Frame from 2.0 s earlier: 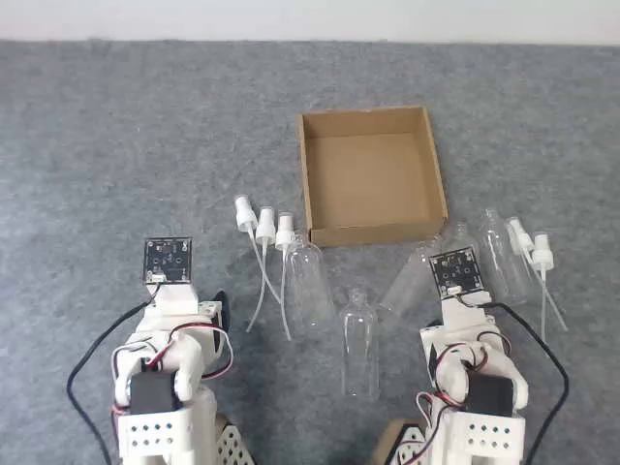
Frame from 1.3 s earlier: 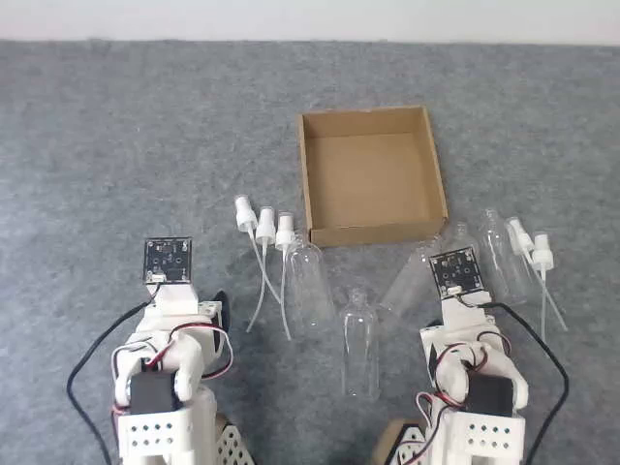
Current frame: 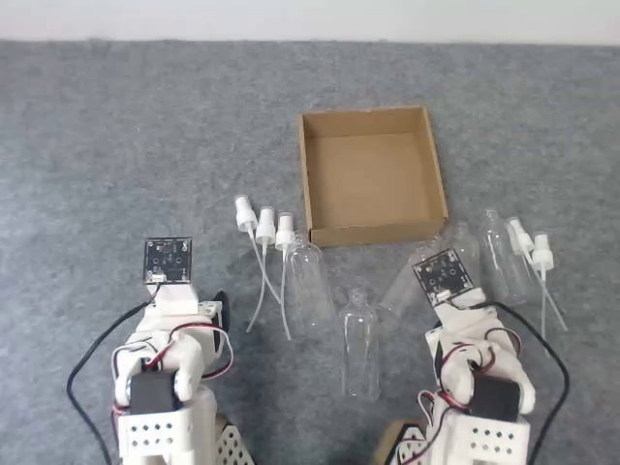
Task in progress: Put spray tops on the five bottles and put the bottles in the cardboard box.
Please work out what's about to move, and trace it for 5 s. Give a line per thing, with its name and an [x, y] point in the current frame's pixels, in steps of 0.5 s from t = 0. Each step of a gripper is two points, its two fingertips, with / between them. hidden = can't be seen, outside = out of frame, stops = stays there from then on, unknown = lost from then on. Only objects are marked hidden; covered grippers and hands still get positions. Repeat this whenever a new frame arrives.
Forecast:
clear plastic bottle: [502, 258] [502, 258] hidden hidden hidden hidden [533, 259] [591, 269] hidden hidden hidden
clear plastic bottle: [466, 264] [466, 264] [466, 264] [467, 264] [470, 264] [456, 265] [445, 265] stops
left gripper: [179, 294]/[222, 291] [179, 294]/[222, 291] [179, 294]/[222, 291] [179, 294]/[222, 291] [179, 294]/[222, 291] [179, 294]/[222, 291] [174, 289]/[216, 288] [159, 271]/[200, 274] [154, 228]/[198, 231] [201, 199]/[243, 198] [213, 222]/[245, 217]
right gripper: [436, 323]/[471, 309] [462, 315]/[499, 299] [490, 233]/[528, 215] [471, 246]/[510, 228] [483, 255]/[522, 241] [484, 255]/[519, 245] [510, 259]/[547, 245] [575, 282]/[609, 259] outside outside outside

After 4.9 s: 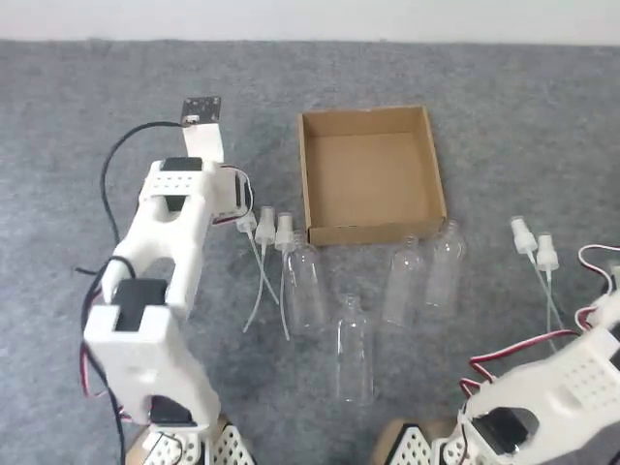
white spray top with tube: [253, 235] [215, 255] [202, 242] [205, 264] [213, 286] [213, 286] [213, 286] [203, 258] [167, 206] [148, 158] [174, 148]
left gripper: [213, 221]/[249, 215] [212, 225]/[230, 225] [201, 211]/[220, 213] [205, 232]/[224, 235] [211, 255]/[230, 258] [211, 256]/[230, 259] [211, 256]/[230, 259] [195, 219]/[216, 220] [146, 139]/[177, 135] [95, 86]/[129, 79] [122, 79]/[152, 72]
right gripper: outside outside outside outside outside outside outside outside [403, 181]/[450, 158] [263, 256]/[300, 219] [250, 266]/[286, 226]

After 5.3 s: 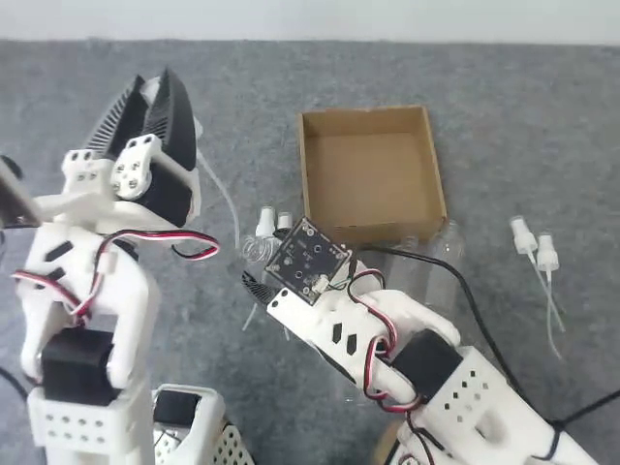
clear plastic bottle: [283, 274] [285, 272] [289, 270] [300, 254] [307, 247] [311, 241] [315, 236] [316, 235] [312, 235] [316, 229] [308, 179]
white spray top with tube: [189, 142] [206, 157] [228, 174] [267, 201] [275, 206] [281, 204] [287, 195] [291, 191] [291, 194] [295, 190] [286, 140]
left gripper: [139, 76]/[167, 68] [163, 89]/[190, 82] [193, 108]/[219, 102] [245, 151]/[271, 154] [254, 163]/[280, 167] [256, 165]/[284, 169] [245, 152]/[278, 156] [210, 124]/[246, 126] [221, 132]/[255, 136] [207, 141]/[241, 144] [208, 185]/[252, 194]
right gripper: [242, 272]/[278, 231] [246, 270]/[281, 231] [251, 268]/[285, 231] [258, 252]/[283, 206] [265, 246]/[292, 205] [271, 235]/[305, 203] [277, 221]/[312, 191] [274, 208]/[313, 186] [271, 211]/[309, 188] [275, 206]/[313, 183] [269, 156]/[310, 137]

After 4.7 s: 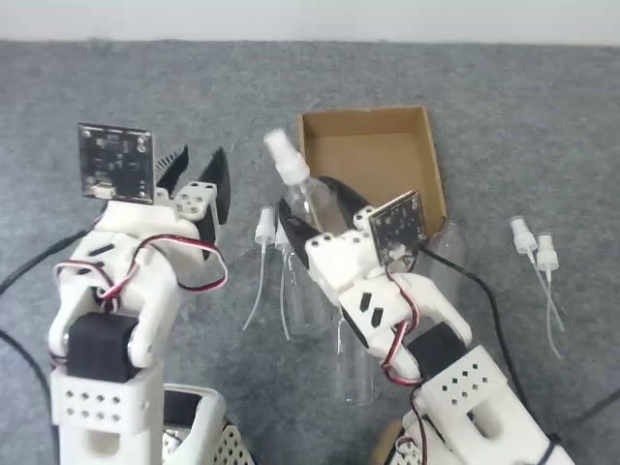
clear plastic bottle: [322, 223] [298, 150] [294, 174] [318, 162] [329, 139] [338, 105] [331, 129] [331, 131] [333, 131] [335, 131] hidden
white spray top with tube: [298, 184] [278, 110] [269, 133] [303, 122] [321, 102] [334, 75] [327, 101] [327, 102] [330, 101] [332, 101] hidden
left gripper: [186, 145]/[221, 147] [222, 212]/[273, 226] [253, 202]/[312, 237] [237, 202]/[297, 226] [197, 210]/[252, 219] [151, 222]/[199, 220] stops
right gripper: [281, 200]/[319, 176] [262, 127]/[304, 110] [255, 154]/[299, 134] [279, 137]/[327, 119] [294, 113]/[341, 98] [314, 84]/[354, 78] [306, 108]/[345, 100] [306, 108]/[346, 101] [308, 107]/[351, 101] [310, 106]/[356, 101] [314, 104]/[361, 98]

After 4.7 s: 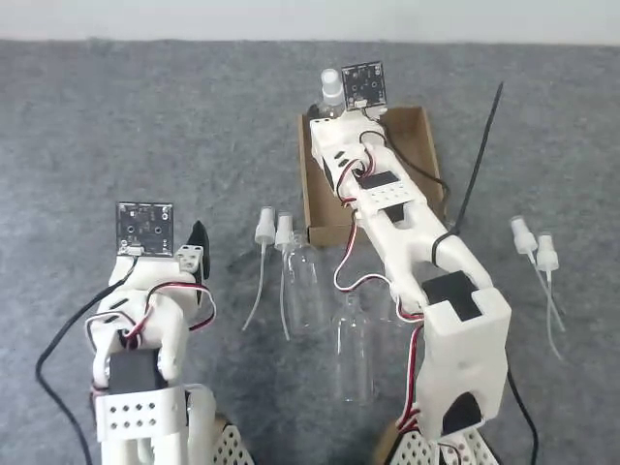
white spray top with tube: [533, 258] [533, 258] [533, 258] [533, 258] [533, 258] [533, 258] [533, 258] hidden hidden [524, 237] hidden
left gripper: [152, 223]/[199, 221] [152, 223]/[199, 221] [152, 223]/[199, 221] [152, 223]/[199, 221] [153, 224]/[199, 222] [154, 225]/[200, 224] [154, 226]/[201, 225] [154, 226]/[201, 225] [154, 226]/[201, 225] [143, 227]/[189, 225] [89, 235]/[131, 229]
right gripper: [311, 106]/[357, 101] [316, 104]/[363, 97] [321, 102]/[369, 92] [326, 100]/[375, 88] [412, 145]/[457, 140] [498, 190]/[539, 192] [517, 233]/[548, 235] [515, 240]/[537, 236] [516, 227]/[535, 222] [464, 205]/[482, 199] [266, 211]/[283, 203]

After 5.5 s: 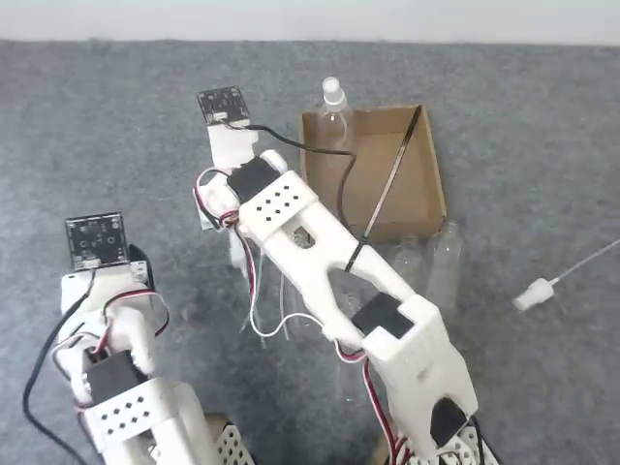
white spray top with tube: [554, 282] [554, 282] [554, 282] [554, 282] [554, 282] [554, 275] hidden hidden [241, 251] stops
left gripper: [93, 251]/[132, 244] [102, 258]/[141, 253] [111, 264]/[150, 262] [113, 266]/[153, 264] [113, 266]/[153, 264] [114, 267]/[153, 265] [116, 270]/[155, 268] [118, 273]/[158, 270] stops
right gripper: [226, 239]/[242, 234] [257, 210]/[282, 204] [406, 201]/[436, 188] [510, 242]/[526, 223] [545, 302]/[535, 277] [532, 288]/[533, 269] [440, 235]/[452, 225] [331, 209]/[349, 206] [248, 216]/[268, 216] [275, 195]/[299, 192] [308, 177]/[335, 172]

